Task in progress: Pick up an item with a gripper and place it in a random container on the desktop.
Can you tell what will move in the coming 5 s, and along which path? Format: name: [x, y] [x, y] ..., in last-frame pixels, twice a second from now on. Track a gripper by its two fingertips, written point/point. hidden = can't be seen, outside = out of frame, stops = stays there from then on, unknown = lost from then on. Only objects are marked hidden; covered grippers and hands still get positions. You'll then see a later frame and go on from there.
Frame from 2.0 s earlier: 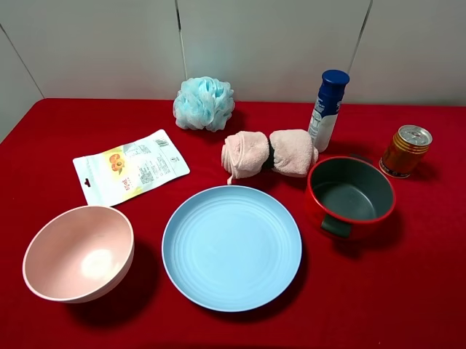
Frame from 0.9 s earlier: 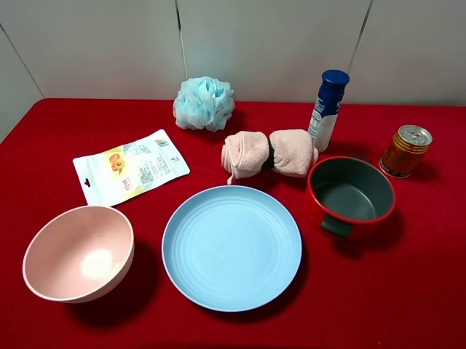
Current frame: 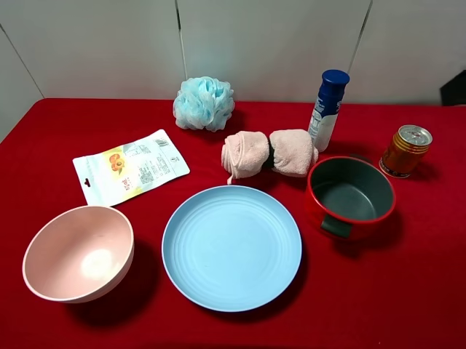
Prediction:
black robot gripper: [442, 100]/[443, 90] [378, 92]/[384, 80] [332, 113]/[338, 93] [307, 134]/[313, 110] [292, 145]/[299, 119] [280, 157]/[287, 129] [268, 168]/[275, 139] [262, 174]/[268, 146] [264, 172]/[268, 152] [265, 171]/[269, 156] [268, 165]/[271, 151]

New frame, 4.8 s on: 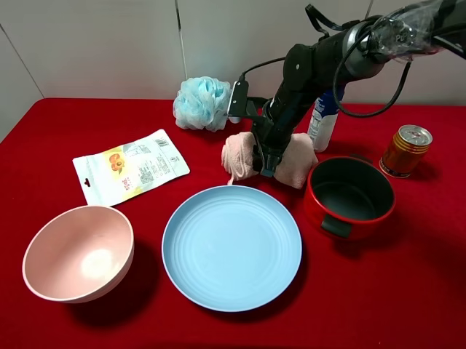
rolled pink towel with black band: [269, 159] [278, 147] [274, 147] [261, 146] [248, 158] [238, 177] [232, 195] [235, 211] [237, 226] [232, 241] [231, 243]
black robot gripper: [265, 171]/[269, 156] [270, 159]/[275, 145] [263, 157]/[268, 143] [248, 156]/[254, 142] [229, 169]/[238, 155] [214, 188]/[225, 173] [206, 204]/[219, 189] [209, 218]/[222, 202] [212, 232]/[225, 215] [201, 241]/[239, 205] [199, 225]/[241, 187]

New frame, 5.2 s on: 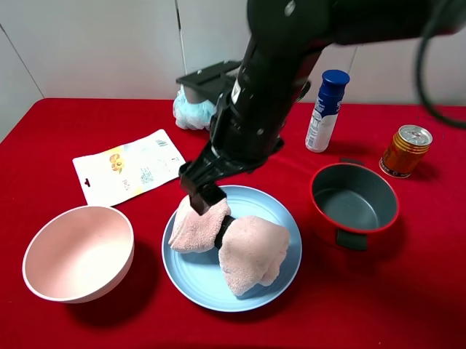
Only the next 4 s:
black robot gripper: [199, 210]/[244, 170] [229, 217]/[278, 169] [255, 210]/[312, 156] [310, 206]/[359, 162] [389, 219]/[417, 194] [453, 230]/[463, 220] outside outside outside

